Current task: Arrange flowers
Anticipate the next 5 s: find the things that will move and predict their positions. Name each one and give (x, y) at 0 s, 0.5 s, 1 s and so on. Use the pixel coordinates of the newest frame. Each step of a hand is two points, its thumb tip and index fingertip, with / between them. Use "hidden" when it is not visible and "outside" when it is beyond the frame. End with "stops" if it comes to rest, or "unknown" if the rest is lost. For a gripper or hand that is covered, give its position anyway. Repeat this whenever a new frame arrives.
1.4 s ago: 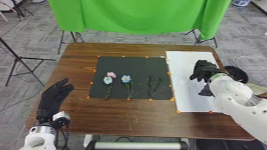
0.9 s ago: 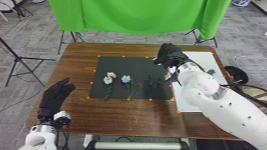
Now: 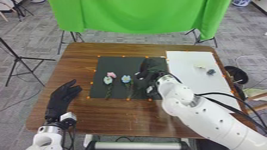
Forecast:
small white flower: (139, 75) (137, 76) (136, 77) (136, 79) (138, 83) stops
dark blue flower: (211, 72) (211, 72) (211, 72) (211, 72) (211, 72) hidden hidden hidden hidden (209, 69) (194, 60)
right hand: (136, 77)/(141, 72) (135, 78)/(139, 73) (133, 79)/(137, 74) (133, 79)/(136, 73) (141, 70)/(145, 62) (176, 42)/(187, 29) (189, 60)/(201, 51) (196, 69)/(208, 61) (203, 76)/(214, 68) (205, 70)/(210, 66) (190, 60)/(196, 57)

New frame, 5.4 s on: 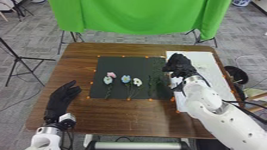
dark blue flower: (166, 69) (155, 71) (154, 75) (154, 77) stops
large cream flower: (200, 65) (200, 65) (200, 65) (200, 65) hidden hidden (200, 65) (203, 63) (190, 65) (168, 71) (167, 74)
right hand: (163, 70)/(168, 65) (152, 71)/(156, 67) (150, 72)/(155, 67) (154, 69)/(160, 62) (170, 53)/(181, 40) (180, 61)/(189, 50) (190, 69)/(197, 61) (200, 67)/(201, 59) (193, 70)/(186, 60) (171, 79)/(163, 68) (165, 79)/(163, 71)

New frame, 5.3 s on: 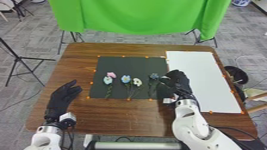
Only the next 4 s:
left hand: (82, 88)/(76, 80) (82, 88)/(76, 80) (82, 88)/(76, 80) (82, 88)/(76, 80) (82, 88)/(76, 80) (82, 88)/(76, 80) (79, 85)/(73, 78) (73, 79)/(67, 71) (66, 72)/(61, 65)
right hand: (159, 80)/(165, 75) (158, 80)/(162, 75) (158, 81)/(162, 76) (157, 83)/(160, 74) (155, 84)/(161, 72) (162, 75)/(170, 64) (186, 63)/(187, 55) (225, 59)/(203, 52) (264, 55)/(219, 50)

